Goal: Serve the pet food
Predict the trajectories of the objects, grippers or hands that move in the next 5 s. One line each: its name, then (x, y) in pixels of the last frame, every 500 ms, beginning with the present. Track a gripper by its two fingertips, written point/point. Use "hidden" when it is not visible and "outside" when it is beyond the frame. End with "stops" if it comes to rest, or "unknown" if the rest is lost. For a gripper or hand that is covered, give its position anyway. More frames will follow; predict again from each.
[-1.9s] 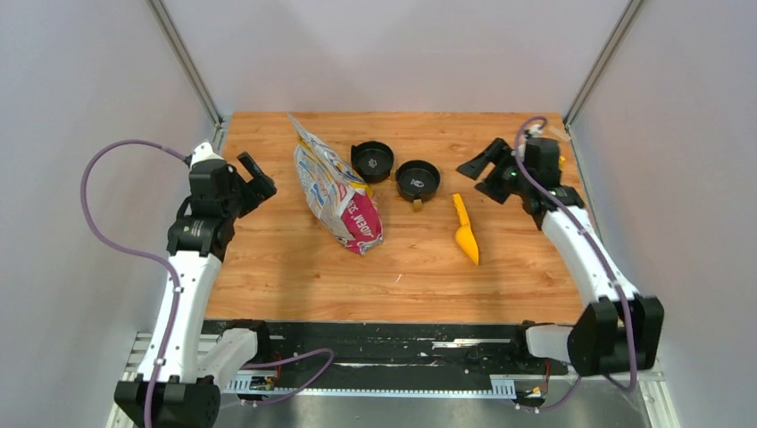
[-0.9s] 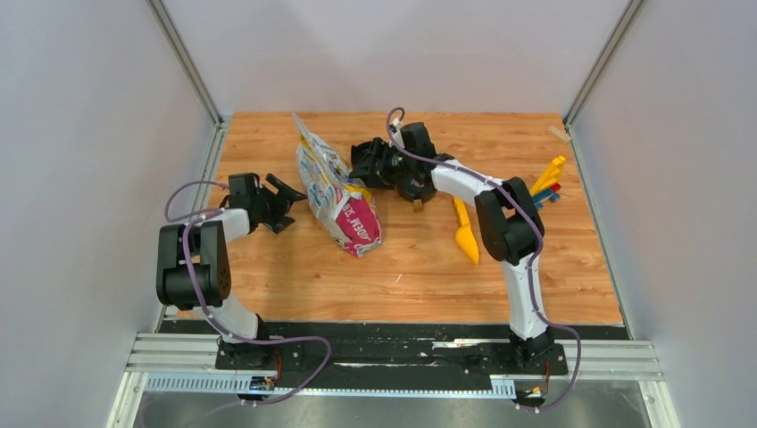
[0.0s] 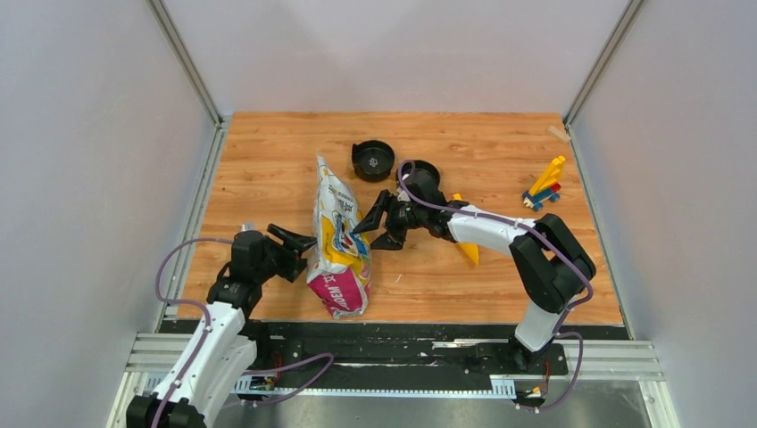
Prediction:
robot's left gripper: (311, 259)/(317, 240) (310, 257)/(324, 239) (283, 217)/(310, 205) (300, 197)/(316, 192) (309, 204)/(320, 201) (310, 202)/(319, 199) (313, 204)/(321, 201) (314, 205)/(321, 203) (314, 208)/(321, 206) (310, 216)/(318, 214) (319, 223)/(328, 220)
robot's right gripper: (353, 232)/(367, 246) (354, 226)/(371, 241) (366, 203)/(386, 213) (340, 196)/(350, 198) (322, 208)/(329, 209) (319, 209)/(324, 210) (321, 211)/(325, 212) (322, 214)/(323, 214) stops

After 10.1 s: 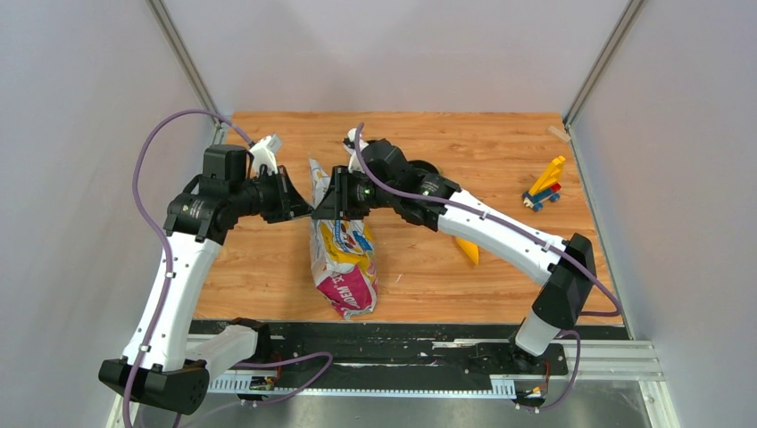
robot's right gripper: (314, 216)/(321, 216) (317, 214)/(318, 214) (343, 198)/(344, 198) (336, 200)/(347, 199) (325, 206)/(331, 205) (320, 217)/(327, 217) (322, 218)/(323, 218) (343, 197)/(345, 197) (332, 197)/(347, 193) (317, 210)/(330, 206) (327, 213)/(329, 213)

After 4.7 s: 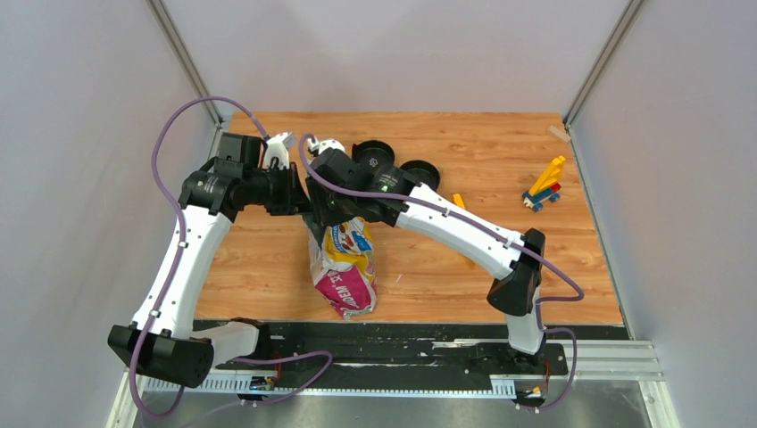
pet food bag: (339, 245) (337, 241) (331, 230) (302, 205) (298, 203) (297, 203) (293, 203) (289, 203) (278, 206) (265, 209) (265, 209)
yellow plastic scoop: (466, 233) (466, 233) (466, 233) (466, 233) (466, 233) (466, 233) (466, 233) (466, 233) (465, 233) (458, 228) (436, 202)
robot's left gripper: (315, 210)/(315, 210) (296, 205)/(296, 205) (284, 193)/(284, 193) (263, 161)/(263, 161) (281, 150)/(281, 150) (304, 160)/(310, 161) (287, 149)/(305, 150) (281, 148)/(308, 150) (262, 147)/(298, 150) (249, 162)/(286, 164) (277, 147)/(311, 152)
robot's right gripper: (317, 219)/(325, 216) (345, 196)/(346, 195) (363, 174)/(364, 174) (341, 161)/(343, 161) (351, 172)/(352, 172) (345, 177)/(353, 176) (375, 152)/(400, 152) (451, 196)/(476, 205) (451, 224)/(475, 231) (458, 224)/(465, 226) (445, 188)/(452, 191)

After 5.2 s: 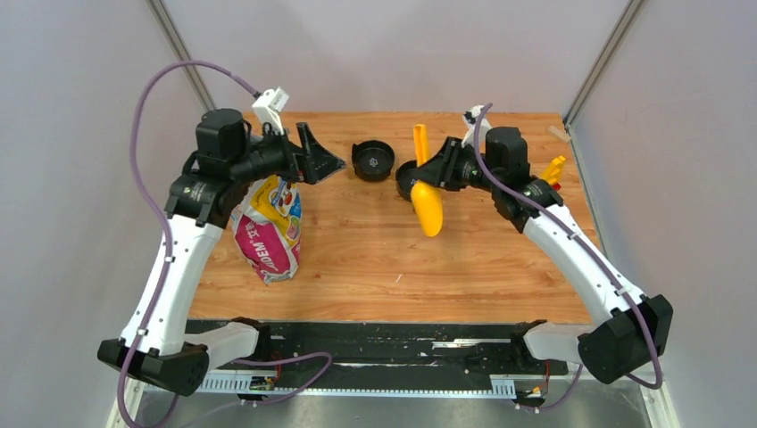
yellow plastic scoop: (426, 189) (392, 164) (384, 137) (379, 129) (374, 125) (365, 133) (364, 148) (368, 162) (367, 169) (375, 172) (378, 173)
robot's left gripper: (321, 159)/(344, 162) (365, 176)/(377, 178) (376, 159)/(375, 155) (375, 147)/(375, 147) (378, 149)/(378, 149) (350, 169)/(350, 169) (346, 186)/(346, 186) (351, 196)/(351, 196) (349, 182)/(353, 206) (298, 126)/(328, 140) (260, 128)/(293, 126)
robot's right gripper: (413, 174)/(419, 174) (379, 142)/(381, 143) (376, 113)/(375, 115) (373, 102)/(370, 104) (374, 107)/(373, 116) (389, 128)/(404, 121) (381, 148)/(391, 134) (383, 167)/(383, 153) (380, 161)/(380, 155) (400, 157)/(400, 150) (400, 168)/(398, 160)

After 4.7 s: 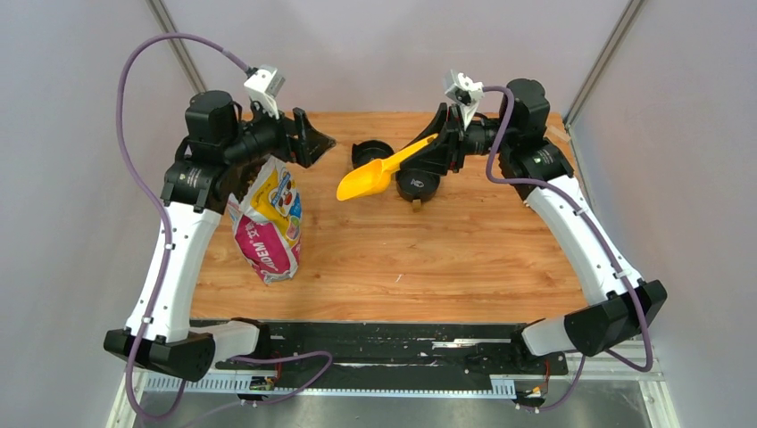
pet food bag: (265, 209) (264, 207) (263, 205) (256, 201) (241, 203) (248, 205) (278, 210) (303, 221) stops
yellow plastic scoop: (378, 173) (377, 173) (375, 167) (380, 155) (381, 153) (381, 156) (382, 170) (388, 178) (369, 201) (354, 221) (337, 227)
robot's left gripper: (305, 127)/(332, 139) (224, 140)/(261, 133) (191, 187)/(218, 179) (213, 173)/(213, 173) (197, 166)/(197, 166) (223, 165)/(223, 165) (293, 176)/(293, 176) (337, 194)/(337, 194) (325, 193)/(325, 193) (321, 201)/(321, 201) (322, 206)/(322, 206)
robot's right gripper: (400, 164)/(399, 156) (399, 163)/(397, 155) (396, 158)/(395, 150) (399, 148)/(399, 141) (401, 146)/(402, 138) (402, 146)/(402, 139) (398, 163)/(399, 158) (404, 173)/(407, 168) (384, 197)/(387, 191) (364, 223)/(367, 217) (342, 229)/(344, 222)

